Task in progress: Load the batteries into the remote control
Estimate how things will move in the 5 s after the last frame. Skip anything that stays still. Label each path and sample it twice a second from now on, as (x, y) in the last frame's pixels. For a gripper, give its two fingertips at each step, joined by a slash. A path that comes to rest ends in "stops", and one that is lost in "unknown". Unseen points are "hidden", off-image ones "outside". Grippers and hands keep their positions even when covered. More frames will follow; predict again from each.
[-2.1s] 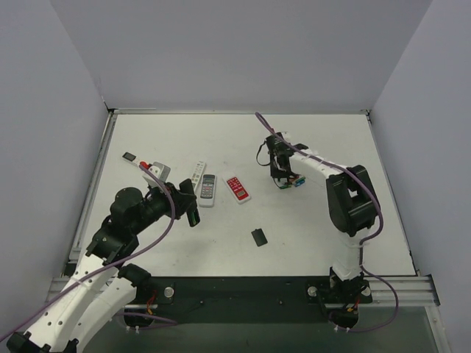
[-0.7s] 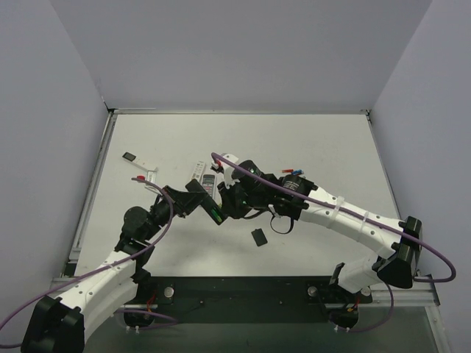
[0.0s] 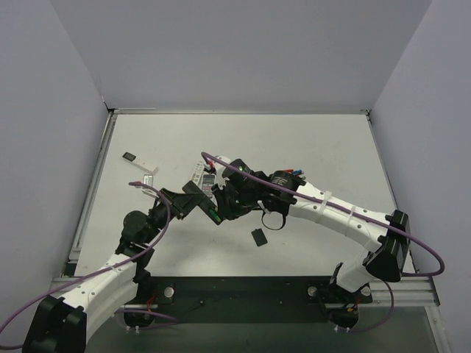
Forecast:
green battery: (216, 212) (213, 213) (213, 213) (213, 213) (212, 213) (212, 213) (211, 213) (211, 214) (212, 215) (216, 218) (220, 221)
robot's left gripper: (203, 194)/(204, 193) (203, 193)/(203, 192) (203, 192)/(203, 192) (202, 193)/(202, 192) (201, 193)/(201, 192) (201, 194)/(201, 193) (201, 194)/(201, 193) (201, 195)/(201, 194) (204, 198)/(204, 197) (212, 197)/(212, 196) (215, 198)/(215, 197)
robot's right gripper: (219, 213)/(219, 213) (217, 214)/(218, 214) (217, 213)/(218, 212) (217, 213)/(218, 211) (215, 212)/(217, 209) (216, 212)/(216, 212) (215, 212)/(215, 212) (214, 211)/(214, 211) (215, 204)/(218, 198) (237, 234)/(236, 224) (232, 235)/(229, 223)

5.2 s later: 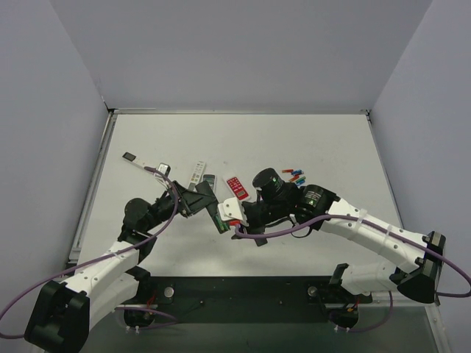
black remote control: (212, 207) (212, 208) (212, 208) (211, 208) (211, 208) (210, 207) (209, 206) (206, 209) (203, 212) (201, 215) (201, 216)
green battery: (222, 222) (222, 222) (221, 223) (220, 223) (220, 223) hidden hidden hidden hidden (210, 227) (210, 229)
robot's left gripper: (215, 197)/(215, 197) (215, 198)/(215, 198) (216, 199)/(215, 198) (215, 199)/(215, 198) (215, 199)/(215, 198) (213, 196)/(213, 195) (213, 196)/(213, 195) (208, 201)/(210, 200) (202, 203)/(204, 202) (202, 206)/(203, 205) (202, 207)/(204, 207)
robot's right gripper: (230, 235)/(227, 226) (225, 230)/(224, 226) (223, 230)/(222, 226) (223, 229)/(222, 224) (222, 228)/(221, 224) (220, 224)/(219, 220) (214, 215)/(214, 212) (223, 222)/(232, 196) (244, 230)/(263, 219) (251, 247)/(267, 240) (252, 245)/(263, 241)

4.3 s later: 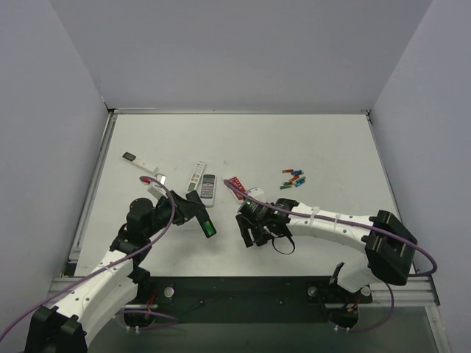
black battery cover: (259, 237) (259, 237) (258, 237) (254, 237) (247, 237) hidden hidden hidden hidden hidden hidden
robot's right gripper: (250, 242)/(267, 235) (252, 248)/(265, 243) (252, 245)/(262, 241) (254, 243)/(261, 241) (240, 234)/(247, 230) (219, 230)/(225, 225) (216, 235)/(222, 230) stops

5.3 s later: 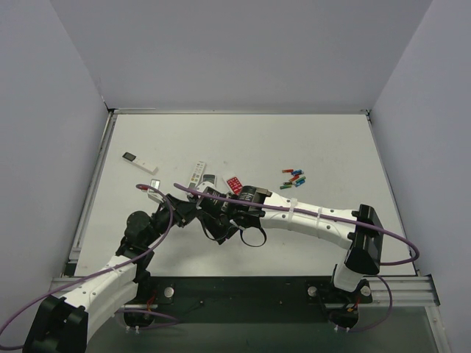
robot's right gripper: (217, 237)/(223, 231) (218, 236)/(224, 231) (218, 236)/(224, 230) (218, 235)/(224, 230) (218, 235)/(224, 229) (217, 235)/(225, 228) (214, 236)/(226, 224) (210, 244)/(220, 222) (227, 252)/(224, 232) (222, 246)/(218, 229) (219, 240)/(216, 225)

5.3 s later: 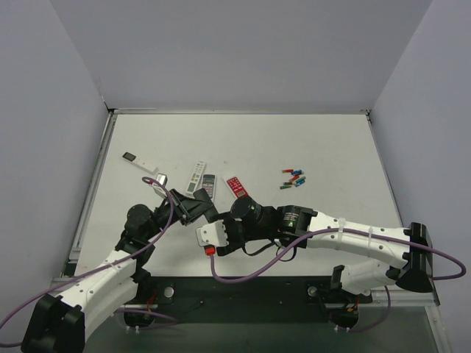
black remote control: (210, 212) (210, 211) (210, 208) (210, 208) (210, 209) (209, 206) (209, 204) (213, 205) (217, 206) stops
robot's left gripper: (213, 204)/(213, 203) (212, 203)/(212, 201) (214, 199)/(215, 198) (214, 199)/(215, 197) (211, 200)/(211, 198) (208, 192)/(208, 190) (209, 194)/(210, 192) (216, 195)/(216, 194) (221, 199)/(222, 198) stops
robot's right gripper: (218, 237)/(215, 225) (217, 235)/(215, 225) (218, 229)/(216, 219) (218, 229)/(216, 219) (215, 233)/(213, 222) (212, 246)/(209, 231) (218, 228)/(227, 201) (224, 227)/(231, 203) (224, 233)/(226, 211) (226, 238)/(225, 219) (224, 232)/(223, 217)

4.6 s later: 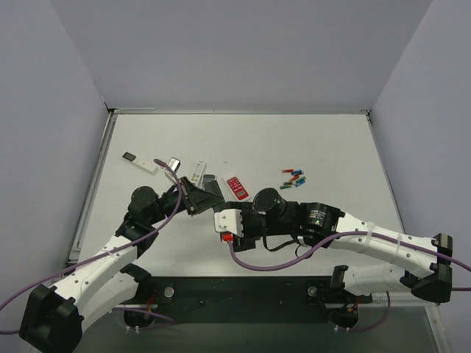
black remote control: (219, 206) (219, 206) (220, 208) (219, 209) (217, 207) (237, 201) (315, 199) (356, 216) (364, 211) hidden hidden
robot's left gripper: (223, 199)/(223, 198) (223, 198)/(224, 197) (225, 201)/(225, 200) (222, 202)/(224, 201) (220, 200)/(222, 199) (205, 192)/(218, 191) (160, 182)/(184, 183) (148, 188)/(173, 188) (144, 189)/(170, 188) (158, 193)/(182, 192) (175, 184)/(197, 182)
robot's right gripper: (226, 238)/(225, 219) (224, 231)/(223, 218) (221, 237)/(223, 212) (213, 230)/(232, 210) (216, 222)/(223, 217) (235, 213)/(242, 210) (306, 203)/(314, 205) (348, 226)/(352, 233) (348, 225)/(357, 243) (325, 199)/(344, 214) (288, 205)/(309, 205)

